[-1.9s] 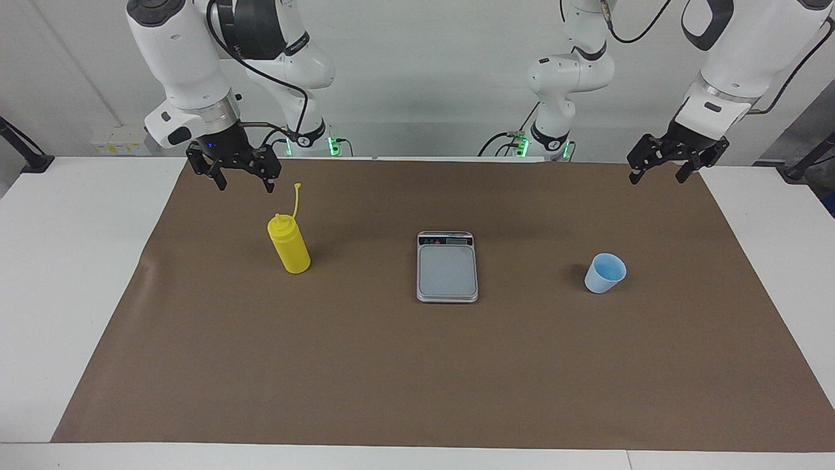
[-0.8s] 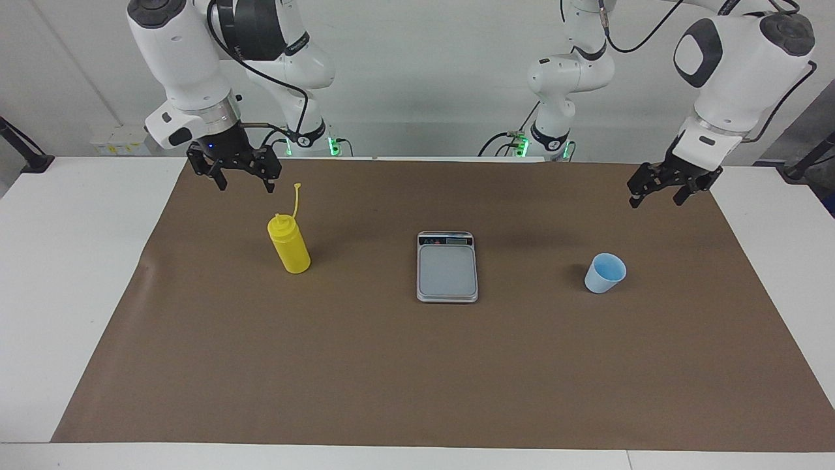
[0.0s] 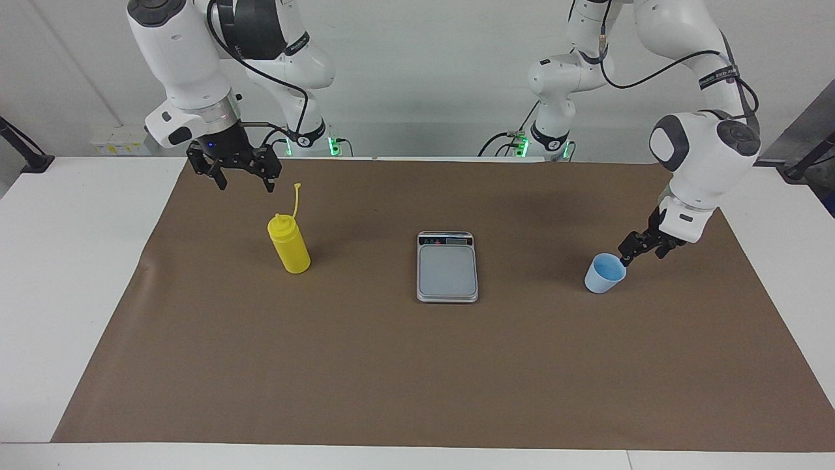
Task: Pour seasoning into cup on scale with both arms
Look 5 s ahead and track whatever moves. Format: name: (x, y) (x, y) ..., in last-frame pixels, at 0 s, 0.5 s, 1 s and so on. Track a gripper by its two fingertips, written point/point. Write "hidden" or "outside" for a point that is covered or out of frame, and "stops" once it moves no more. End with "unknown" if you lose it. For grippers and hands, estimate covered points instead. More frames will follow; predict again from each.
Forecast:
light blue cup: (604, 273) (604, 273) (604, 273) (606, 270) (617, 258) (551, 246) (489, 247) (454, 256) (449, 261) stops
robot's left gripper: (628, 263)/(660, 255) (614, 272)/(643, 261) (607, 273)/(631, 265) (619, 272)/(620, 271) (637, 258)/(638, 258) (570, 244)/(572, 244) (498, 246)/(500, 246) (467, 256)/(469, 255) (462, 260)/(463, 259) (460, 262)/(463, 261) (467, 267)/(496, 262)

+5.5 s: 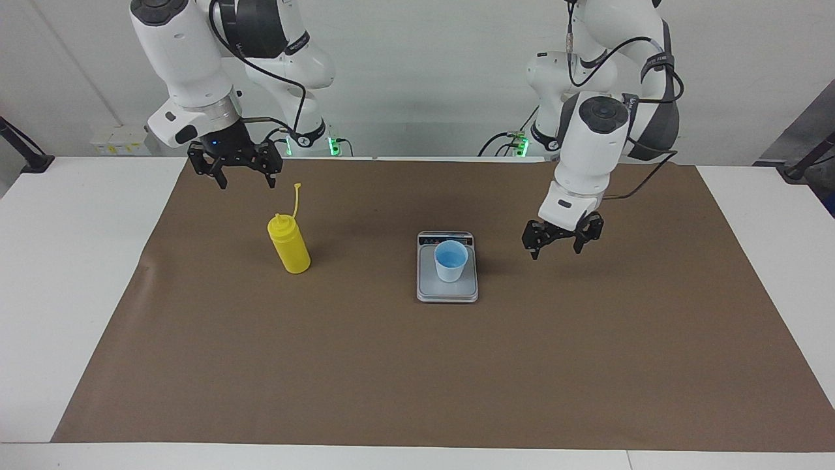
yellow squeeze bottle: (290, 244) (290, 244) (290, 244) (290, 244) (290, 244) (290, 244) (292, 245) (298, 248) (299, 247) (308, 256) (348, 258)
robot's left gripper: (538, 257)/(578, 251) (586, 237)/(628, 234) (618, 198)/(662, 197) (627, 193)/(671, 192) (638, 184)/(682, 184) stops
robot's right gripper: (226, 185)/(271, 184) (218, 187)/(263, 177) (215, 210)/(252, 187) (232, 232)/(259, 202) (245, 245)/(267, 214) (255, 259)/(275, 229) (271, 268)/(289, 238) (288, 272)/(306, 242) (292, 273)/(309, 243) (309, 276)/(322, 256) (346, 279)/(360, 262)

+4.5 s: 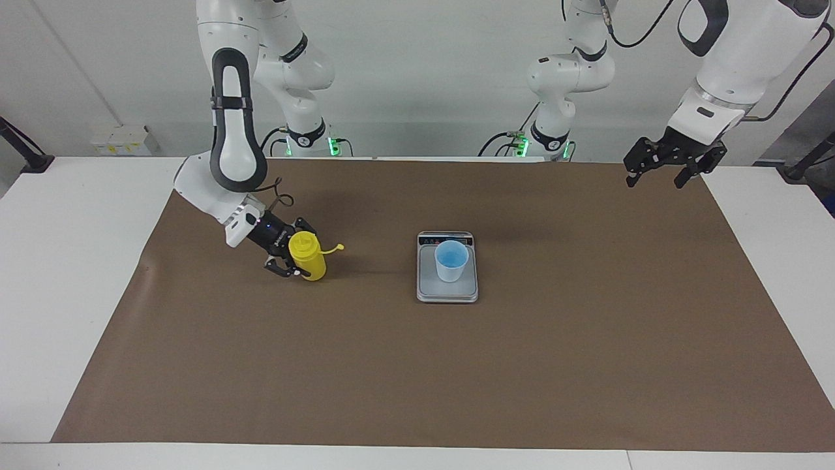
yellow squeeze bottle: (308, 256) (348, 258) (368, 255) (373, 247) (373, 244) (364, 239) (382, 249) (387, 255) stops
robot's right gripper: (310, 276)/(322, 256) (347, 279)/(362, 262) (362, 277)/(374, 260) (357, 266)/(369, 249) (357, 260)/(367, 243) (345, 255)/(356, 238) (364, 262)/(370, 246) (370, 270)/(373, 255) (380, 272)/(380, 256) stops

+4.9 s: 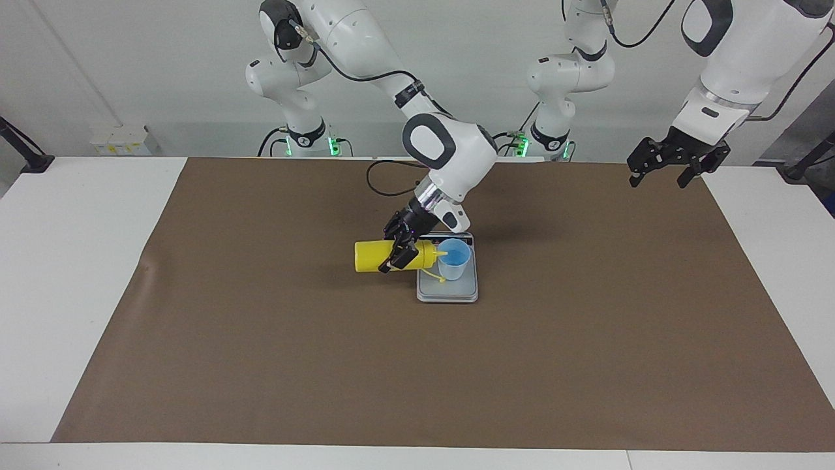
yellow squeeze bottle: (397, 256) (377, 256) (360, 253) (345, 249) (332, 252) (320, 255) (313, 256) (315, 258) (313, 261) stops
robot's right gripper: (382, 272)/(378, 256) (371, 272)/(371, 255) (345, 268)/(352, 252) (326, 267)/(336, 247) (316, 275)/(326, 254) (311, 279)/(321, 258) (313, 277)/(326, 258) (315, 278)/(329, 259) (307, 280)/(329, 252) (296, 278)/(318, 251) (264, 270)/(284, 242)

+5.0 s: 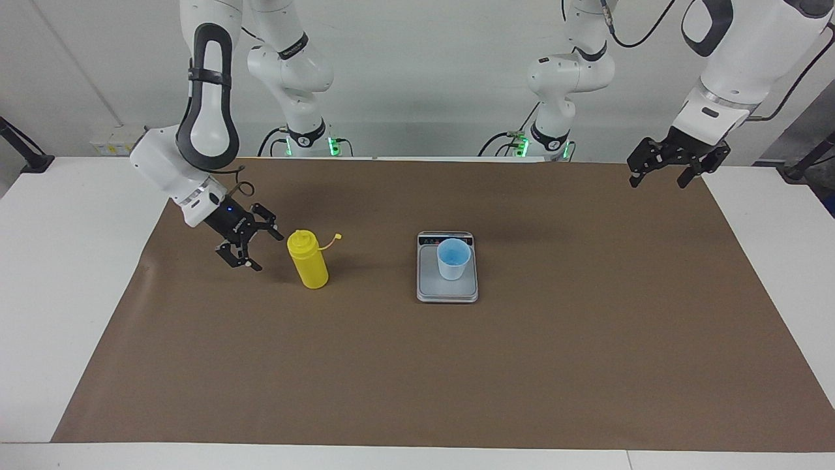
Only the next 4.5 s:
robot's right gripper: (262, 270)/(282, 242) (242, 256)/(264, 228) (248, 232)/(276, 204) (240, 218)/(279, 195) (248, 208)/(295, 198) (243, 187)/(286, 193) (230, 186)/(274, 189) stops

